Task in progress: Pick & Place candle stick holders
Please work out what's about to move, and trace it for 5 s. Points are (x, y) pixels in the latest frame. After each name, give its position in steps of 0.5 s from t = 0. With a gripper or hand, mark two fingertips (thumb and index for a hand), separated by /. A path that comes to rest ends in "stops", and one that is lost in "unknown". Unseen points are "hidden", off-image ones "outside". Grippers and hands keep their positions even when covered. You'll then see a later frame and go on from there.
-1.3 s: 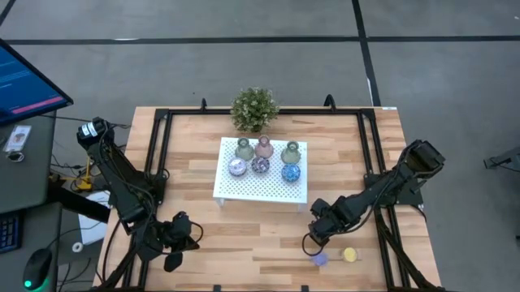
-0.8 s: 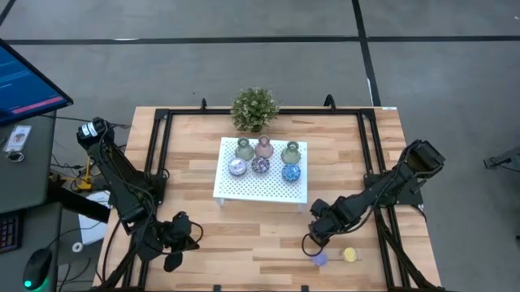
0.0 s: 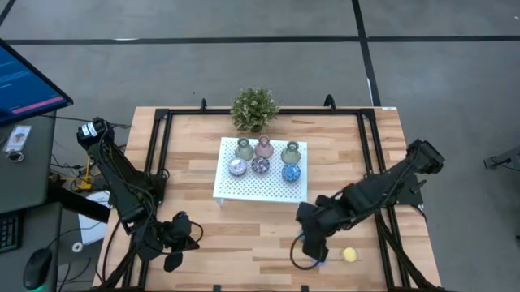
blue tealight candle: (305, 236) (281, 220) (256, 204) (237, 192) (239, 192) (240, 190) hidden hidden (240, 186) stops
robot's right gripper: (305, 241)/(309, 228) (271, 207)/(274, 194) (242, 202)/(246, 189) (236, 197)/(241, 185) (238, 195)/(244, 183) (238, 192)/(244, 180) (238, 192)/(244, 178) (237, 192)/(244, 177) (266, 196)/(273, 180) (316, 261)/(321, 243) (322, 273)/(326, 256)

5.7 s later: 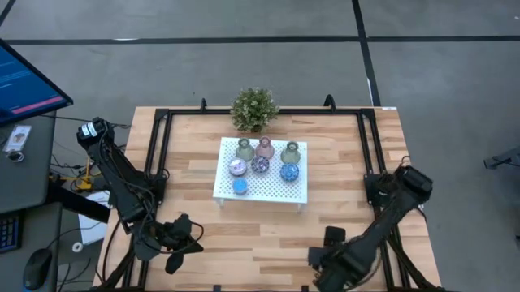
robot's right gripper: (323, 266)/(325, 249) (326, 265)/(327, 247) (324, 267)/(325, 248) (321, 268)/(321, 245) (318, 272)/(317, 249) (318, 267)/(317, 254) (307, 273)/(305, 259) (274, 228)/(274, 214) (263, 199)/(265, 186) (258, 190)/(263, 177) (257, 191)/(262, 179)

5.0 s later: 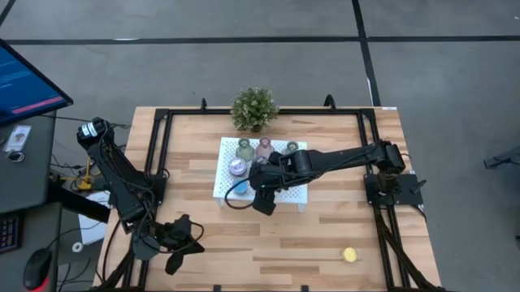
robot's right gripper: (257, 191)/(262, 179) (256, 192)/(261, 180) (259, 191)/(264, 178) (259, 191)/(265, 177) (283, 203)/(286, 186) (334, 262)/(339, 245) (375, 275)/(381, 259) (371, 261)/(383, 247) (345, 258)/(357, 242) (344, 262)/(356, 246) (345, 264)/(354, 251)

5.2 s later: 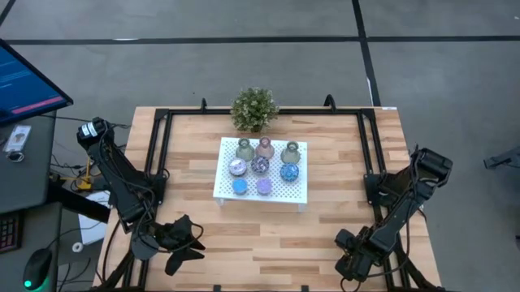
robot's left gripper: (205, 250)/(204, 258) (205, 250)/(204, 258) (205, 250)/(204, 258) (205, 250)/(204, 258) (205, 250)/(204, 258) (205, 250)/(204, 258) (205, 251)/(203, 258) (205, 251)/(203, 258) (205, 251)/(203, 258) (200, 250)/(197, 256) (102, 146)/(86, 147)
robot's right gripper: (347, 263)/(354, 252) (344, 263)/(351, 253) (325, 237)/(331, 225) (299, 206)/(306, 196) (295, 197)/(303, 187) (290, 199)/(298, 188) (288, 198)/(296, 188) (288, 199)/(296, 187) (289, 199)/(298, 187) (295, 193)/(301, 180) (345, 160)/(342, 146)

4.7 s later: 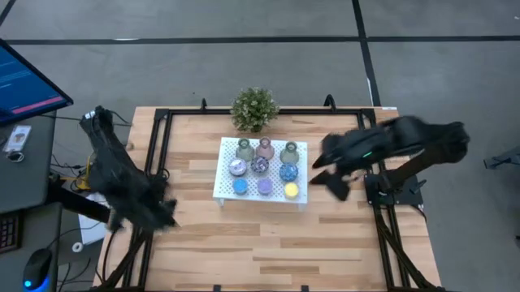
human hand: outside outside outside outside outside outside outside outside outside (7, 282)/(31, 262) (19, 271)/(42, 263)
robot's left gripper: (175, 226)/(166, 229) (87, 157)/(71, 160) (44, 207)/(35, 206) (137, 213)/(125, 219) (148, 222)/(138, 227) (160, 235)/(150, 240) (164, 239)/(154, 245) (164, 239)/(154, 245) (154, 230)/(144, 235) (157, 233)/(147, 239) (161, 238)/(151, 243)
robot's right gripper: (308, 183)/(311, 169) (360, 150)/(354, 134) (384, 160)/(371, 144) (361, 182)/(349, 169) (343, 184)/(335, 171) (334, 196)/(328, 181) stops

